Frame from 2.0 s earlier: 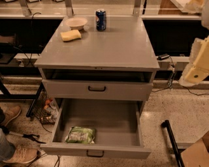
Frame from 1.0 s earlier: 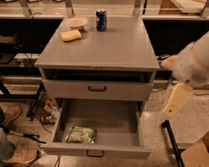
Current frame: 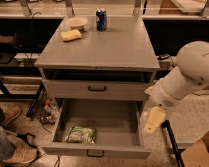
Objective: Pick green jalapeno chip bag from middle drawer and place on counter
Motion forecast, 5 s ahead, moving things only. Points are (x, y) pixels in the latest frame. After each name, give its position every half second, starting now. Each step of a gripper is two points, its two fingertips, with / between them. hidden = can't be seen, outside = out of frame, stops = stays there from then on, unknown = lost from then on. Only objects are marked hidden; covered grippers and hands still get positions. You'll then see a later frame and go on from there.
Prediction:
green jalapeno chip bag: (81, 135) (81, 135) (81, 135) (81, 135) (81, 135) (81, 135) (81, 135) (81, 135) (81, 135) (82, 133) (85, 127)
robot gripper with yellow fingers: (146, 131)/(145, 91) (127, 130)/(132, 96) (111, 128)/(120, 99) (110, 130)/(119, 102) (105, 133)/(114, 106) (98, 136)/(108, 111) (90, 140)/(100, 115) (84, 141)/(94, 117) (82, 138)/(89, 121) (84, 133)/(88, 124) (88, 127)/(90, 121)

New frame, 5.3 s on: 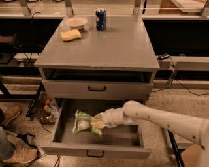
green jalapeno chip bag: (87, 124) (96, 119) (100, 117) (102, 111) (105, 97) (107, 83) (108, 74) (110, 52) (114, 28) (117, 23) (116, 33)
robot gripper with yellow fingers: (90, 123)/(92, 119) (100, 120)/(102, 116) (104, 118)/(106, 113) (107, 112)/(109, 108) (111, 99)/(113, 94) (114, 86)/(117, 80) (116, 78)/(118, 71) (118, 56)/(120, 49) (121, 31)/(123, 25) (121, 25)/(124, 21) (117, 29)/(131, 16)

